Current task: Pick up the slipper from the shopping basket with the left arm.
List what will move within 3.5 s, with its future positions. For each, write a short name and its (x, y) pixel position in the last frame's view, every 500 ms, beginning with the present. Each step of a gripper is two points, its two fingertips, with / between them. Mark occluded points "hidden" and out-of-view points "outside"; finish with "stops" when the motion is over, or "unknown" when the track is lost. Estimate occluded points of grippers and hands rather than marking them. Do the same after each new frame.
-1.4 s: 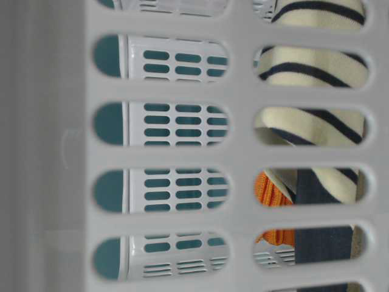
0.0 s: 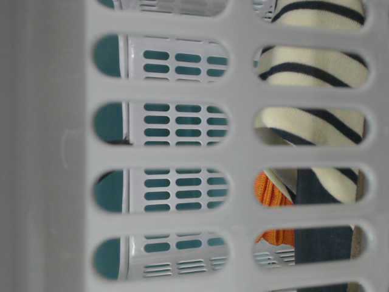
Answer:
cream and navy striped slipper: (320, 137) (320, 137) (323, 137) (324, 138) (275, 137) hidden hidden hidden
black-fingered robot gripper: (126, 92)/(132, 144) (197, 87)/(197, 122) (276, 84)/(271, 108) (308, 86)/(305, 108) (220, 89)/(222, 112) outside outside outside

